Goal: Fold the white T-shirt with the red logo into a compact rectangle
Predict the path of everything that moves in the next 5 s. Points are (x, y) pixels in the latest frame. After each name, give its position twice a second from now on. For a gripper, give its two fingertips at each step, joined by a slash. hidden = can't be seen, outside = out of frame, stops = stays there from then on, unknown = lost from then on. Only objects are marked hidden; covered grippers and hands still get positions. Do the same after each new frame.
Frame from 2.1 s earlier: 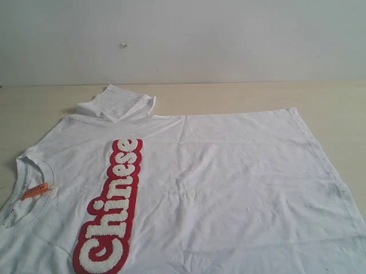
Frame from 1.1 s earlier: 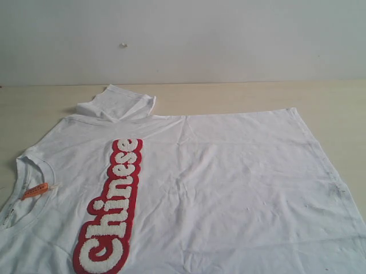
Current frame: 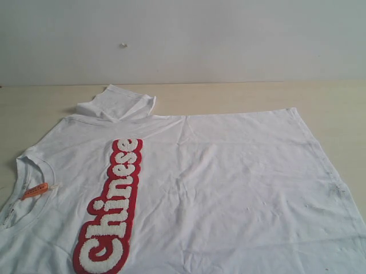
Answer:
robot's left gripper: outside outside outside outside outside (55, 51)/(55, 52) (51, 57)/(52, 58) (62, 77)/(62, 77) (56, 109)/(56, 110) (27, 107)/(27, 107) (8, 110)/(9, 111)
robot's right gripper: outside outside outside outside outside (310, 25)/(311, 25) (307, 30)/(307, 30) stops

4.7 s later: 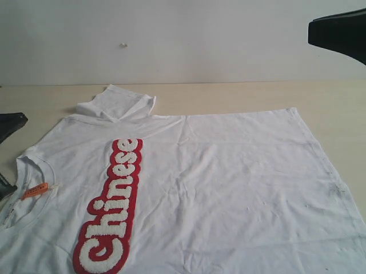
robot's left gripper: (23, 118)/(23, 119) (14, 111)/(14, 111) (5, 115)/(5, 115) (17, 175)/(17, 175) (32, 176)/(32, 176) (30, 171)/(30, 172) (38, 162)/(38, 162) (33, 164)/(33, 165) (49, 156)/(49, 156) (52, 157)/(51, 157) (54, 157)/(54, 157)
robot's right gripper: (306, 31)/(307, 31) (306, 31)/(307, 31) (306, 31)/(307, 31) (306, 31)/(307, 31) (306, 31)/(307, 31) (306, 31)/(307, 31) (309, 4)/(309, 4) (287, 90)/(287, 90) (296, 132)/(296, 132) (286, 139)/(286, 139) (281, 142)/(281, 141)

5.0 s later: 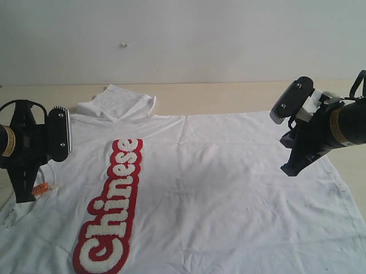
robot's right gripper: (281, 142)/(281, 141) (276, 141)/(276, 141) (271, 136)/(271, 135) (283, 104)/(283, 104) (277, 106)/(277, 106) (267, 103)/(267, 103) (272, 140)/(272, 140) (273, 133)/(273, 133) (271, 131)/(272, 131) (272, 143)/(272, 143) (280, 131)/(280, 131)

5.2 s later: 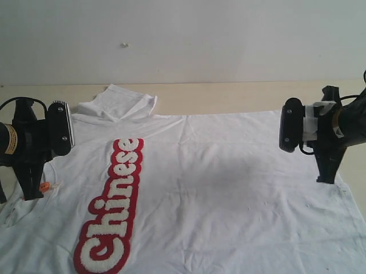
robot's left gripper: (60, 154)/(60, 154) (60, 154)/(60, 154) (60, 154)/(60, 154) (72, 146)/(72, 146) (84, 140)/(84, 140) (85, 140)/(86, 140) (84, 156)/(84, 157) (74, 191)/(74, 191) (51, 188)/(51, 188) (60, 182)/(60, 182) (49, 182)/(49, 182)
robot's right gripper: (302, 140)/(302, 139) (328, 189)/(328, 189) (294, 205)/(294, 204) (294, 205)/(294, 205) (293, 200)/(293, 200) (258, 164)/(258, 164) (255, 161)/(255, 161) (255, 161)/(255, 161) (255, 161)/(255, 161) (252, 158)/(252, 158) (289, 174)/(290, 174)

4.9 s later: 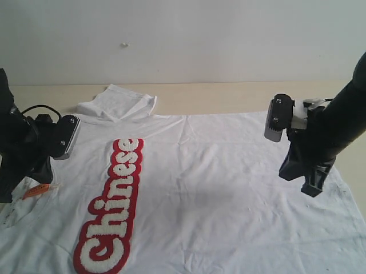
robot's left gripper: (50, 182)/(50, 182) (55, 165)/(49, 187) (56, 155)/(47, 203) (57, 155)/(39, 202) (58, 153)/(40, 200) (58, 153)/(40, 200) (58, 153)/(40, 201) (60, 159)/(42, 206) (63, 174)/(44, 219) (58, 193)/(57, 198) (53, 174)/(52, 178)
robot's right gripper: (281, 177)/(281, 177) (314, 182)/(315, 157) (324, 197)/(313, 151) (315, 191)/(307, 161) (325, 196)/(318, 150) (333, 204)/(311, 159) (332, 208)/(307, 165) (323, 199)/(316, 187) (319, 192)/(318, 191) (318, 192)/(318, 191) (315, 177)/(315, 176)

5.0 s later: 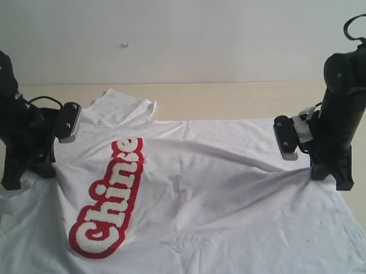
white T-shirt with red logo: (178, 194) (159, 180) (146, 145) (142, 137) (138, 176) (158, 218) (160, 217) (148, 198) (134, 188) (132, 186) (132, 186)
robot's left gripper: (53, 174)/(52, 178) (18, 128)/(17, 133) outside outside outside outside outside (17, 134)/(20, 138) (19, 91)/(40, 111) (62, 127)/(62, 127) (66, 151)/(67, 151)
robot's right gripper: (315, 177)/(315, 176) (334, 125)/(333, 124) (346, 94)/(346, 93) outside outside outside (360, 165)/(361, 163) (285, 140)/(286, 137) (266, 142)/(284, 113) (272, 128)/(274, 127) (250, 145)/(250, 145)

